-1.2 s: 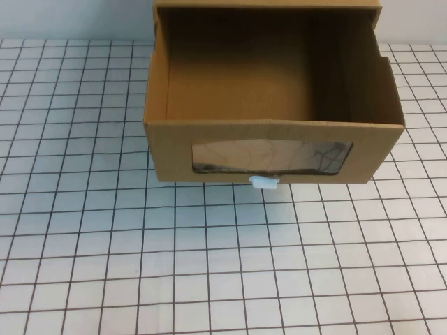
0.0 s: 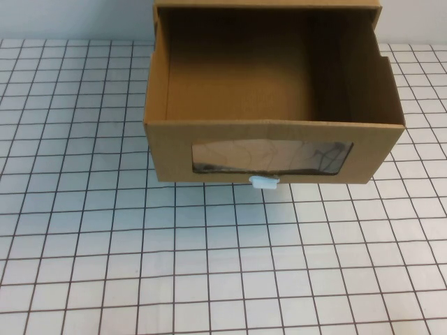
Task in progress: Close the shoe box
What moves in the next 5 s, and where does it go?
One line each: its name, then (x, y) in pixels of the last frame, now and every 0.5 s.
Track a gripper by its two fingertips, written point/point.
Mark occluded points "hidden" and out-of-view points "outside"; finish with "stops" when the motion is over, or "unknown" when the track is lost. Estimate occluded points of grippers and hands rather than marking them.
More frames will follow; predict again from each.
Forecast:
cardboard shoe box drawer with window: (271, 99) (271, 99) (271, 99) (271, 99) (271, 99) (271, 99) (271, 99) (270, 96) (266, 77) (265, 59) (263, 56)
black robot gripper: outside outside outside outside outside outside (305, 143)/(309, 159) (277, 144)/(282, 159) (253, 95)/(258, 107) (254, 42)/(259, 54) (263, 29)/(267, 41)

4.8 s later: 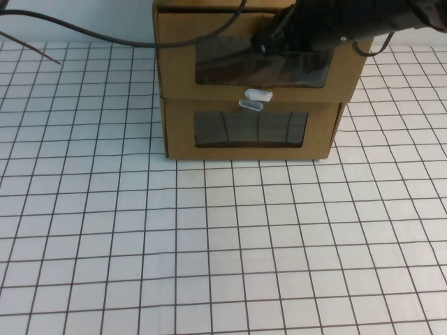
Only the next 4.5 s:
black robot gripper: (251, 40)/(256, 51) (280, 14)/(284, 27) outside outside outside outside outside outside outside outside

